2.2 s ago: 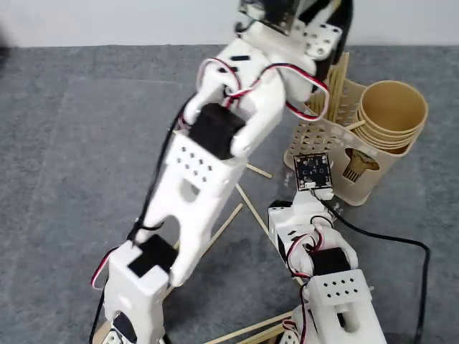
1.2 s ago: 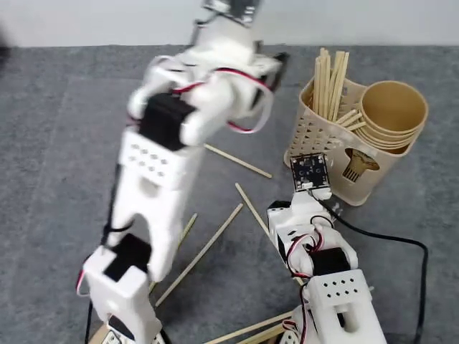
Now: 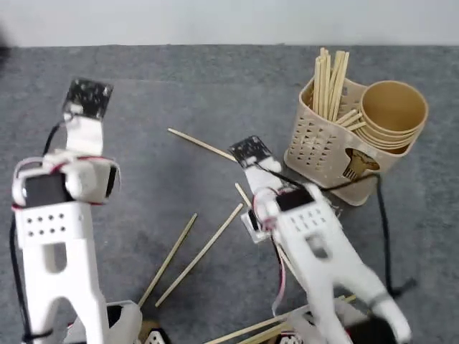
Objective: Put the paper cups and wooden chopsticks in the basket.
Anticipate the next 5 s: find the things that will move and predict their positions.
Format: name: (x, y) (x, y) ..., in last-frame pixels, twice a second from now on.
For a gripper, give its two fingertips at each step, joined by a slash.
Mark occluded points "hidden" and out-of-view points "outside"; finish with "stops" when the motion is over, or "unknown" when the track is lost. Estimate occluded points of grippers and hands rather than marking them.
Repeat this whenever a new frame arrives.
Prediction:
wooden chopstick: (270, 236) (268, 238) (268, 235) (270, 184) (304, 89) (336, 59) hidden hidden (344, 109) stops
left gripper: (89, 185)/(106, 189) (100, 224)/(117, 228) (106, 246)/(124, 251) (108, 252)/(125, 256) (108, 253)/(125, 257) (108, 253)/(125, 257) (108, 253)/(126, 257) (118, 254)/(135, 260) (137, 253)/(153, 262) (169, 240)/(185, 252) (200, 228)/(218, 242)
right gripper: (252, 224)/(269, 215) (249, 216)/(260, 210) (249, 206)/(256, 202) (258, 159)/(264, 156) (295, 55)/(304, 53) (335, 7)/(343, 8) (342, 33)/(359, 35) (331, 108)/(353, 110) (320, 190)/(340, 190) (322, 201)/(341, 202) (324, 211)/(341, 214)

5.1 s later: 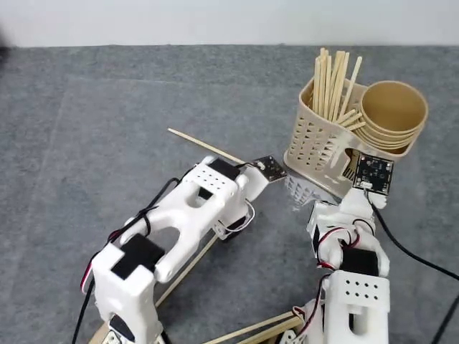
wooden chopstick: (199, 255) (194, 250) (191, 247) hidden hidden (339, 56) (329, 97) (327, 107) stops
wooden chopstick: hidden hidden (117, 221) (114, 216) (110, 212) stops
left gripper: (207, 226)/(224, 240) (213, 226)/(224, 235) (234, 191)/(239, 196) (274, 104)/(281, 107) (315, 17)/(322, 18) (346, 7)/(353, 10) (327, 42)/(346, 53) (212, 49)/(235, 54) (128, 116)/(144, 125) (134, 163)/(147, 175) (138, 184)/(146, 193)

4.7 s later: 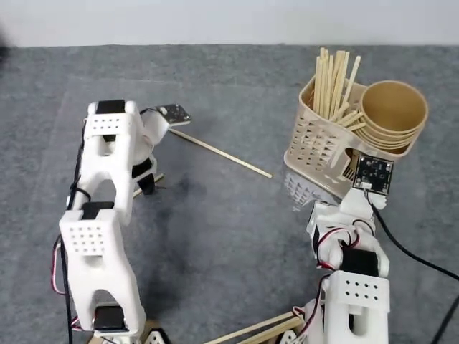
wooden chopstick: (220, 153) (220, 153) (220, 153) (220, 153) (220, 153) (219, 154) (218, 156) (226, 145) (241, 127) (256, 109) (277, 100)
left gripper: (136, 182)/(148, 194) (140, 185)/(145, 192) (114, 175)/(119, 182) (89, 166)/(94, 171) (63, 156)/(68, 161) (63, 156)/(68, 161) (63, 156)/(68, 161) (64, 157)/(69, 161) (65, 159)/(70, 163) stops
right gripper: (324, 214)/(341, 216) (323, 215)/(341, 218) (296, 203)/(313, 202) (269, 191)/(285, 185) (242, 179)/(257, 169) (226, 168)/(236, 160) (209, 158)/(216, 151) (213, 142)/(219, 137) (232, 123)/(239, 119) (251, 104)/(258, 101) (273, 91)/(283, 88)

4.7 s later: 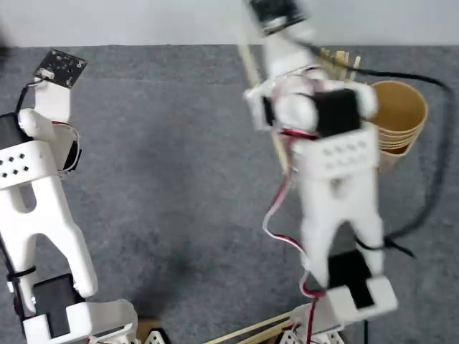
wooden chopstick: hidden hidden hidden hidden hidden (179, 90) hidden hidden hidden (327, 104) (328, 107)
wooden chopstick: (263, 102) (287, 98) (311, 95) (336, 92) (335, 98) (334, 104) stops
left gripper: (66, 161)/(71, 165) (66, 161)/(71, 165) (66, 161)/(71, 165) (66, 161)/(71, 165) (121, 118)/(127, 122) (176, 76)/(183, 79) (251, 24)/(259, 25) (295, 0)/(304, 0) (309, 17)/(324, 21) (305, 52)/(327, 65) (271, 109)/(293, 127)
right gripper: (258, 97)/(265, 94) (283, 86)/(295, 85) (308, 76)/(326, 75) (333, 66)/(356, 66) (320, 124)/(341, 124) (308, 182)/(327, 181) (299, 204)/(316, 205) (294, 201)/(308, 204) (292, 200)/(303, 203) (292, 200)/(304, 203) (314, 194)/(324, 196)

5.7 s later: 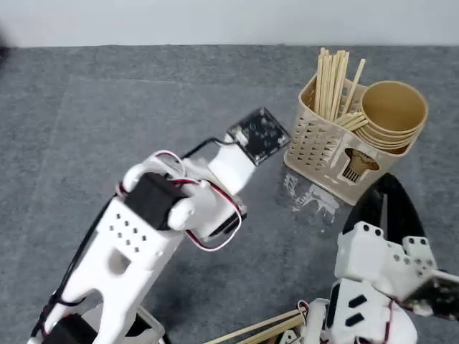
wooden chopstick: (301, 319) (301, 319) (301, 319) (301, 319) (301, 319) (301, 319) (301, 318) (297, 301) (276, 241) (234, 234) (230, 231)
wooden chopstick: (258, 338) (258, 338) (258, 338) (258, 338) hidden hidden hidden hidden hidden (186, 248) hidden
wooden chopstick: (263, 324) (263, 324) (263, 324) (263, 324) hidden hidden hidden hidden (257, 312) stops
left gripper: (217, 212)/(233, 226) (217, 273)/(228, 291) (233, 312)/(240, 331) (252, 326)/(258, 343) (258, 325)/(263, 341) (265, 325)/(268, 336) (268, 324)/(272, 333) (262, 309)/(266, 317) (234, 255)/(238, 262) (192, 251)/(196, 259) (183, 240)/(200, 263)
right gripper: (385, 174)/(391, 173) (386, 170)/(391, 169) (388, 168)/(393, 167) (391, 167)/(395, 167) (391, 167)/(396, 167) (392, 168)/(396, 168) (392, 168)/(396, 168) (389, 170)/(393, 170) stops

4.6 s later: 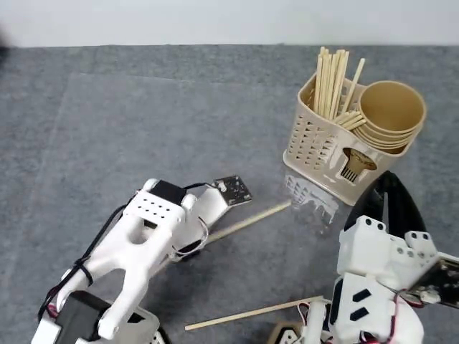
wooden chopstick: (225, 232) (232, 231) (232, 231) (228, 224) (222, 223) (215, 225) (212, 227) (212, 227) (212, 227) (212, 227) (205, 224)
wooden chopstick: (186, 248) hidden (192, 227) (192, 227) (187, 231) (181, 237) (178, 239) (178, 239) (178, 239) (179, 238) (176, 218)
left gripper: (184, 250)/(188, 258) (183, 238)/(203, 264) (199, 222)/(221, 251) (206, 215)/(221, 235) (205, 218)/(216, 232) (204, 224)/(210, 232) (199, 215)/(205, 222) (205, 210)/(217, 224) (216, 217)/(230, 235) (219, 218)/(225, 227) (211, 207)/(216, 214)

